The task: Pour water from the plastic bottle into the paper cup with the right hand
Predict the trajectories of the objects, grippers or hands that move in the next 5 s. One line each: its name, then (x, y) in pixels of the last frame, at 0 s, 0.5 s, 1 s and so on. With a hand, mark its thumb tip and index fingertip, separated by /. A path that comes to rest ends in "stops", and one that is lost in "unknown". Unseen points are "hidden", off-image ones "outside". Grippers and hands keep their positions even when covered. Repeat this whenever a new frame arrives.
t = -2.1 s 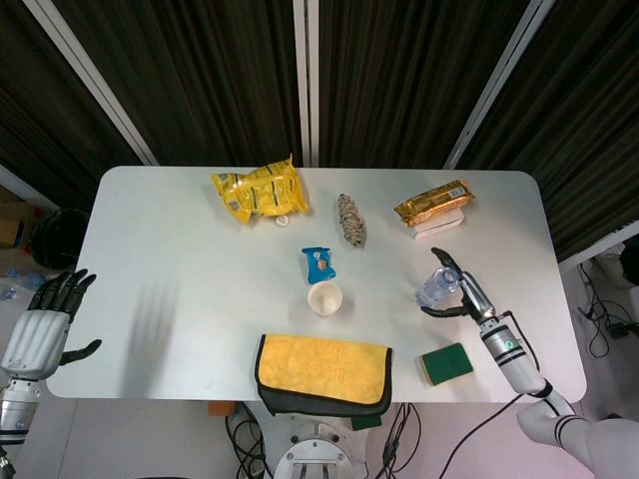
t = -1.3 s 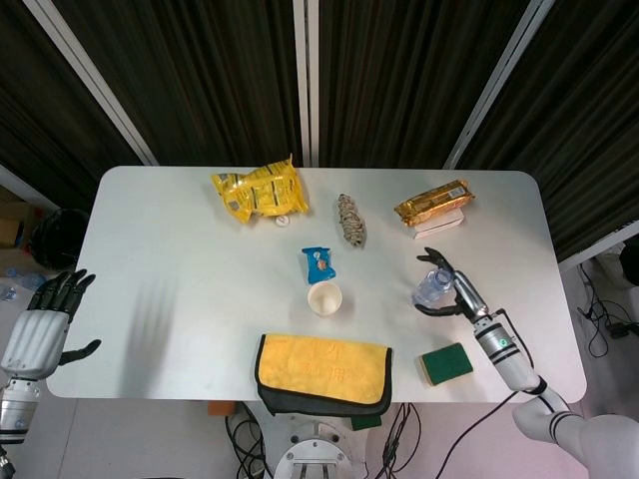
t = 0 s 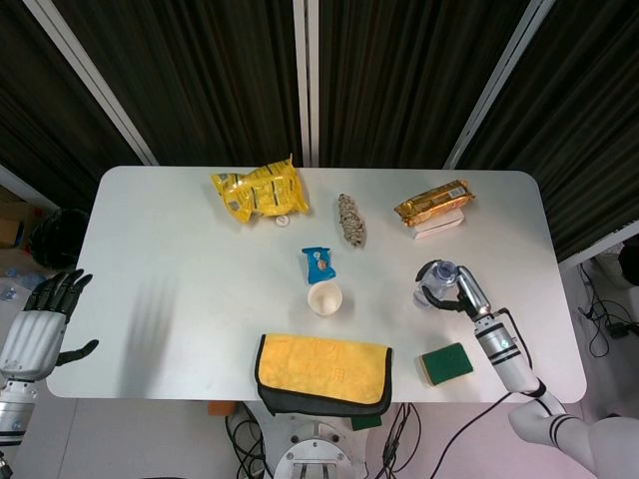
clear plastic water bottle: (435, 283) (418, 276) (391, 276) (370, 276) (365, 275) (365, 270) (364, 266) stops
left robot hand: (98, 341)/(92, 275) (97, 341)/(90, 276) (95, 342)/(87, 276) (93, 341)/(84, 275) (92, 341)/(83, 275) (91, 341)/(81, 275) stops
right robot hand: (422, 286)/(417, 276) (403, 285)/(398, 272) (382, 288)/(374, 266) (367, 289)/(354, 265) (363, 288)/(348, 262) (360, 284)/(344, 261) (357, 281)/(341, 259) stops

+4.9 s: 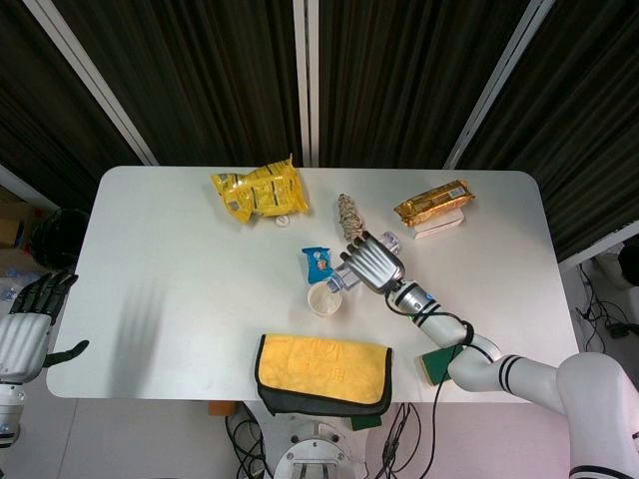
clear plastic water bottle: (364, 262) (369, 265) (384, 263) (423, 261) (430, 272) (428, 274) (422, 272) (422, 275) (428, 276) (431, 278) (434, 278)
left robot hand: (88, 341)/(77, 275) (89, 342)/(79, 276) (92, 342)/(84, 276) (99, 342)/(93, 276) (103, 342)/(98, 276) (103, 342)/(98, 276) (99, 341)/(95, 276) (100, 342)/(96, 276) (102, 341)/(98, 276) (104, 341)/(101, 275) (106, 341)/(104, 276)
right robot hand: (357, 277)/(341, 255) (364, 280)/(349, 254) (373, 275)/(369, 249) (409, 264)/(406, 254) (418, 273)/(414, 264) (415, 277)/(412, 268) (409, 274)/(406, 265) (409, 279)/(406, 268) (412, 282)/(410, 263) (410, 294)/(415, 257) (420, 301)/(434, 244)

